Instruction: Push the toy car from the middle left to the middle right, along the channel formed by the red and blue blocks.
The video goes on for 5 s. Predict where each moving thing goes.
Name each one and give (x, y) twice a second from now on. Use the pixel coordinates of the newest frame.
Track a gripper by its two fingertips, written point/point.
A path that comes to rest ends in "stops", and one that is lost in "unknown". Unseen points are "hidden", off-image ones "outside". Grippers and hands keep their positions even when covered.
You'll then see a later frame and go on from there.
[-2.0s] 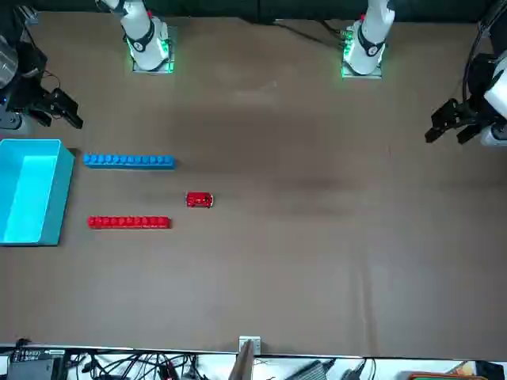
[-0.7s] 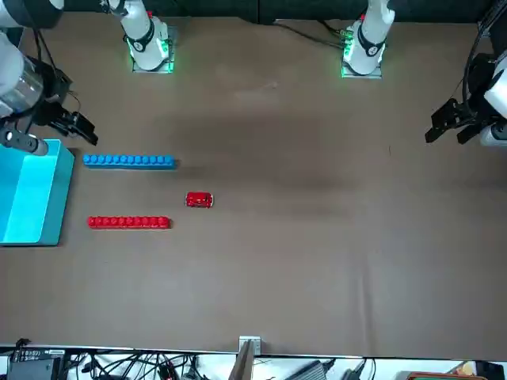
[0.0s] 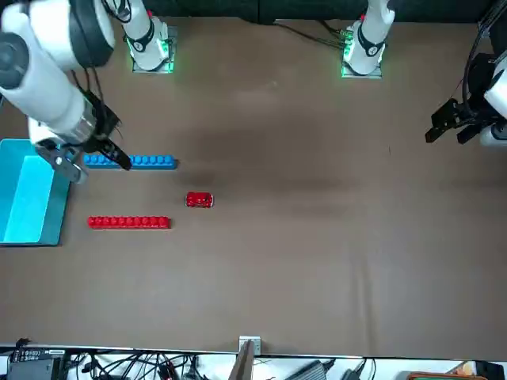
red toy car: (200, 199) (200, 199) (200, 199) (200, 199) (200, 199) (200, 199) (200, 199) (200, 201) (202, 201) (207, 201) (212, 201)
left gripper: (128, 170)/(131, 165) (158, 193)/(162, 187) (165, 203)/(169, 197) (173, 212)/(176, 207) (179, 215)/(181, 209) (184, 214)/(186, 205) (189, 213)/(190, 202) (191, 212)/(192, 201) (193, 212)/(194, 200) (197, 211)/(199, 199) (202, 210)/(204, 198)

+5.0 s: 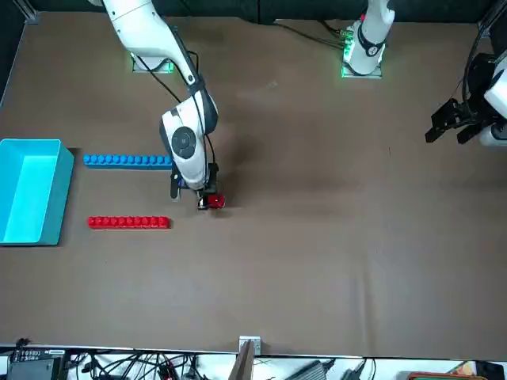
red toy car: (212, 201) (219, 200) (228, 199) (233, 199) (237, 199) (218, 198) (159, 195) (97, 192) (88, 191) stops
left gripper: (202, 210)/(204, 198) (211, 209)/(212, 197) (219, 207)/(219, 196) (223, 207)/(224, 196) (228, 208)/(229, 195) (227, 214)/(228, 197) (215, 219)/(216, 207) (183, 221)/(186, 211) (136, 202)/(144, 194) (104, 184)/(108, 178) (86, 162)/(90, 156)

